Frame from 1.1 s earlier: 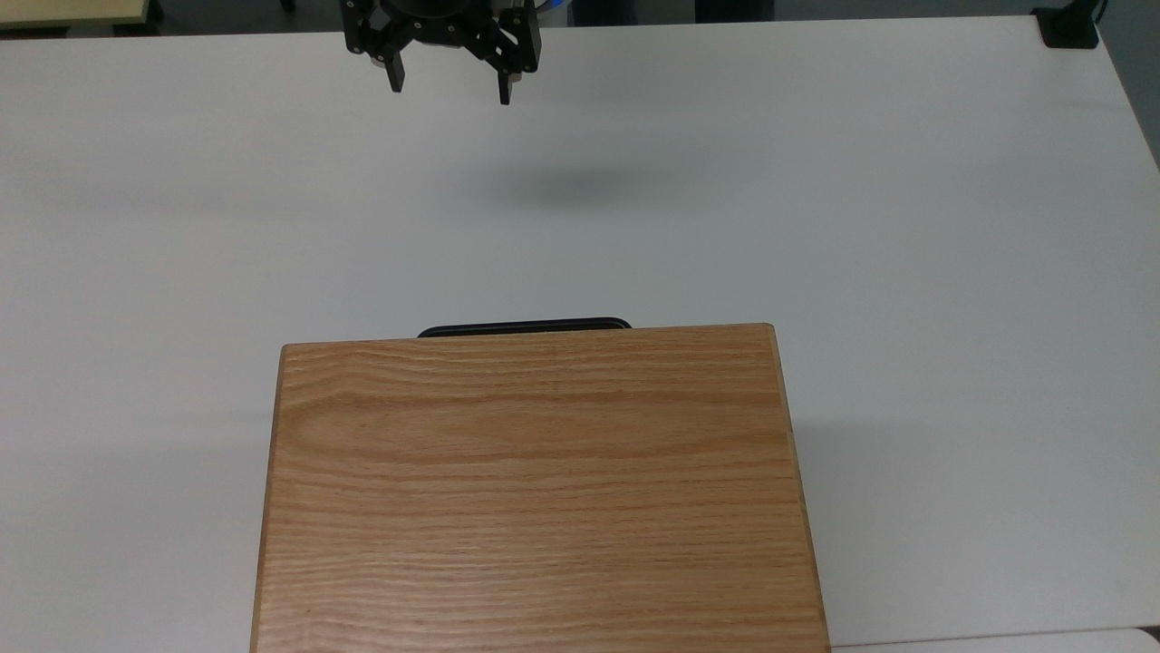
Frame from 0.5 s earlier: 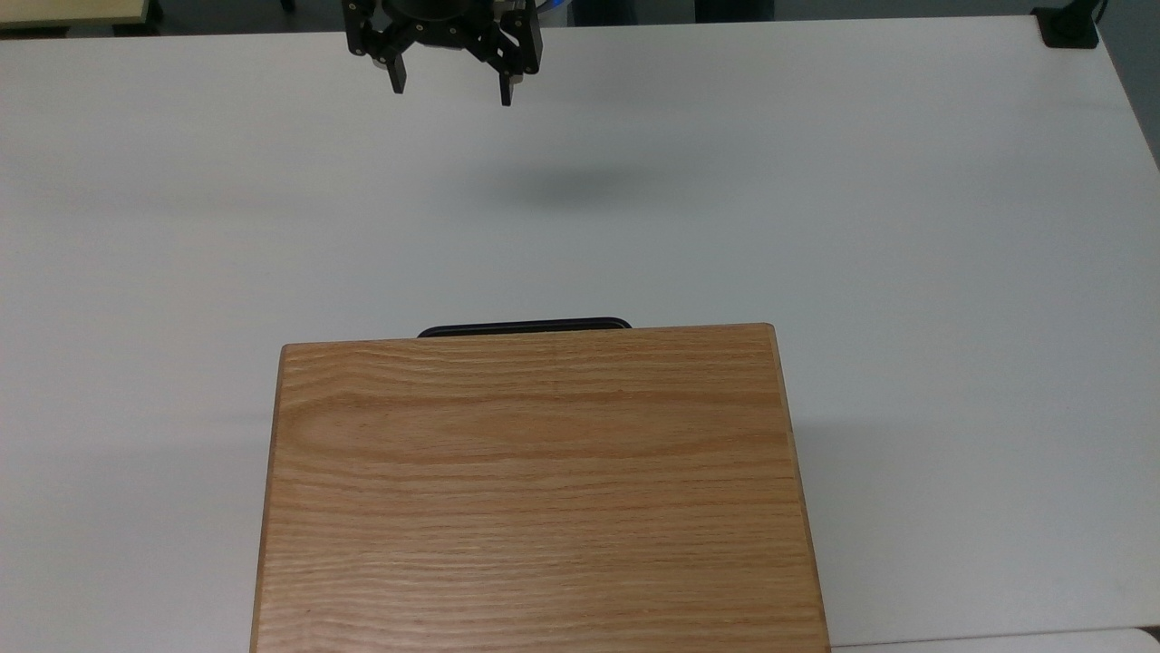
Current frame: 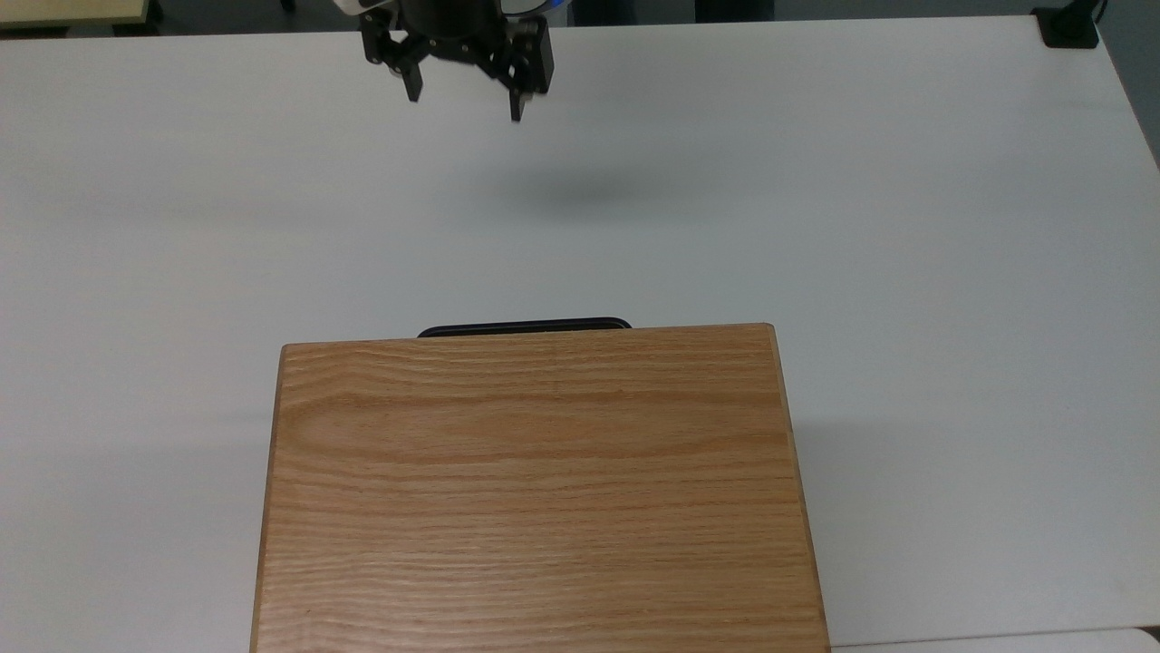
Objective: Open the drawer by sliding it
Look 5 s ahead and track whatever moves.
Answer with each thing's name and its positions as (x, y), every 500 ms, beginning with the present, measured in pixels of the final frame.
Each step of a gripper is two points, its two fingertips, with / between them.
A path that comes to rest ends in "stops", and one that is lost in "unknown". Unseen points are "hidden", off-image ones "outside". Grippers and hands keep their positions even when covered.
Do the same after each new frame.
wooden drawer with black handle: (536, 488) (536, 488) (536, 488) (536, 488) (536, 479) (534, 444) (533, 400) (530, 347) (528, 314) (526, 279) (526, 261)
gripper: (422, 94)/(514, 112) (452, 218)/(500, 274) (518, 278)/(532, 327) (543, 331)/(549, 360) (531, 329)/(533, 342) (524, 278)/(527, 289) (522, 252)/(525, 261) (521, 201)/(525, 210) (519, 178)/(523, 186) (509, 137)/(514, 145) (497, 131)/(503, 141)

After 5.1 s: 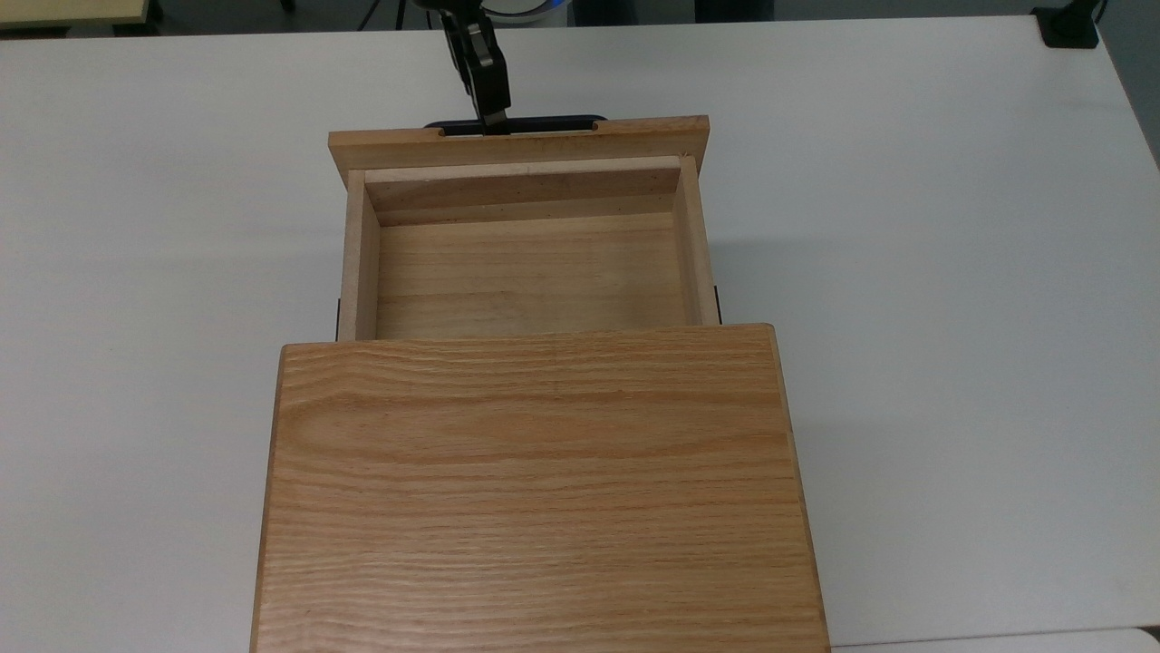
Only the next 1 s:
gripper: (494, 130)/(500, 141) (472, 83)/(490, 116) (465, 15)/(552, 29)

